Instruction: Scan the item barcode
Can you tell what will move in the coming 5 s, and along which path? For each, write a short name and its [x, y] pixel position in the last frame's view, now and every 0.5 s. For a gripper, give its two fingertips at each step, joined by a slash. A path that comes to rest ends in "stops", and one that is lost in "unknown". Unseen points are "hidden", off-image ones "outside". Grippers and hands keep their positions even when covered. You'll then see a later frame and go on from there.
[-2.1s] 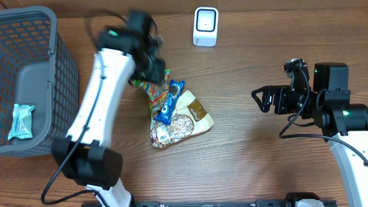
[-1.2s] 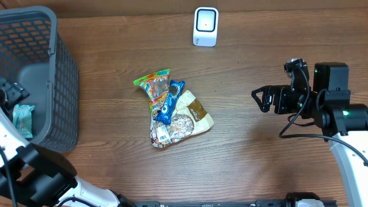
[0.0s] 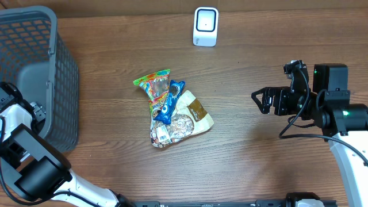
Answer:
teal snack packet: hidden [35, 117] [50, 109] [57, 105] [58, 105] [59, 105] [31, 80] [64, 63] [122, 77] [170, 98] [174, 109]
blue Oreo pack: [170, 102] [170, 102] [170, 102] [170, 102] [170, 102] [170, 102] [170, 102] [170, 102] [170, 102] [170, 102] [164, 107]
beige and brown snack pouch: [181, 121] [181, 121] [181, 121] [181, 121] [181, 121] [181, 121] [181, 121] [181, 121] [181, 121] [181, 121] [179, 132]
robot's left gripper: [20, 131]/[40, 119] [31, 125]/[32, 125] [35, 91]/[35, 91] [6, 76]/[23, 63] [45, 102]/[58, 92] [59, 104]/[59, 104] [31, 79]/[32, 78] [55, 52]/[57, 51] [151, 70]/[152, 70] [180, 93]/[183, 93] [173, 103]/[177, 104]

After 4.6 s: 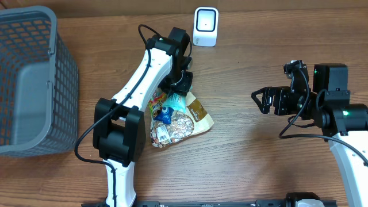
teal snack packet: [176, 101] [174, 110] [172, 118] [172, 117] [171, 116] [171, 116] [170, 115] [176, 114] [186, 113] stops
colorful Haribo candy bag: [156, 93] [151, 94] [148, 95] stops
blue Oreo pack: [170, 102] [163, 107] [157, 111] stops
beige and brown snack pouch: [181, 121] [178, 133] [176, 143] [176, 143] [176, 144] [176, 144] [175, 147] [174, 153] [173, 159] stops
robot's left gripper: [179, 93]/[181, 93] [171, 107]/[176, 108] [164, 98]/[179, 101] [143, 47]/[164, 47] [115, 35]/[137, 32] stops
robot's right gripper: [253, 100]/[280, 96] [253, 100]/[280, 96] [254, 94]/[280, 92] [239, 82]/[260, 82] [179, 107]/[197, 108] [171, 117]/[185, 117] [176, 121]/[177, 121] [184, 112]/[184, 112] [193, 103]/[206, 101] [182, 115]/[198, 111] [182, 115]/[189, 114]

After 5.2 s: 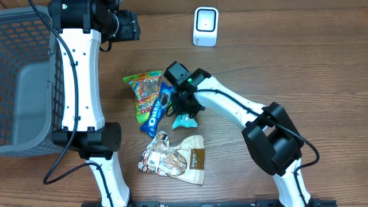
teal snack packet: [185, 111] [194, 83] [202, 74] [211, 64] [218, 63] [225, 72] [229, 74] [228, 81] hidden [228, 87] [227, 87]
robot's right gripper: [186, 112]/[189, 112] [193, 84]/[195, 85] [215, 66]/[216, 68] [215, 59]/[215, 61] [216, 66]/[216, 68] [226, 79]/[227, 79] [227, 75]/[229, 74] [235, 83]/[238, 82] [218, 90]/[239, 85] [230, 80]/[250, 77] [219, 74]/[245, 82]

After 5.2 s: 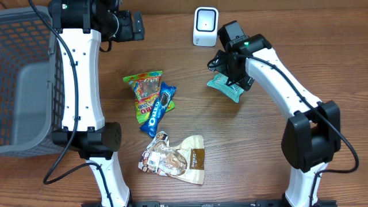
teal snack packet: [227, 87] [227, 88] [229, 88] [233, 87] [235, 86] [235, 85] [233, 86] [227, 93] [217, 92] [211, 94] [212, 101]
robot's right gripper: [220, 73]/[245, 85] [220, 82]/[242, 95] [224, 87]/[231, 91] [226, 95]/[226, 95] [218, 92]/[236, 84] [220, 96]/[237, 80] [227, 94]/[238, 82] [231, 94]/[233, 92] [202, 92]/[204, 91] [221, 96]/[226, 98] [229, 93]/[242, 96]

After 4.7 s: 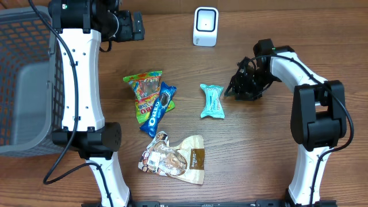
teal snack packet: [212, 101] [212, 101] [211, 102] [209, 103] [202, 105] [203, 88] [213, 93] [224, 103] [231, 104] stops
robot's right gripper: [228, 98]/[238, 101] [212, 91]/[226, 89] [203, 107]/[217, 99] [212, 110]/[219, 106] [208, 114]/[209, 113] [201, 90]/[202, 90] [222, 107]/[223, 107] [233, 110]/[250, 116] [240, 88]/[267, 94] [234, 84]/[249, 88] [233, 102]/[247, 108]

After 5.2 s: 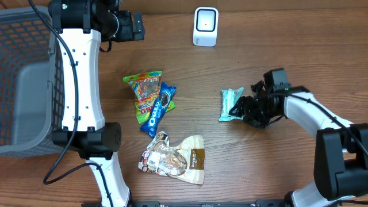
teal snack packet: [231, 104] [231, 104] [231, 106] [226, 104] [212, 98] [208, 101] [213, 102] [217, 99] [225, 94] [234, 88] [236, 86]
robot's right gripper: [231, 117]/[246, 124] [229, 109]/[243, 114] [233, 114]/[236, 115] [238, 109]/[240, 109] [217, 100]/[218, 99] [217, 110]/[220, 106] [217, 103]/[238, 97] [209, 115]/[227, 127] [218, 104]/[232, 116] [233, 100]/[247, 108] [252, 92]/[267, 99]

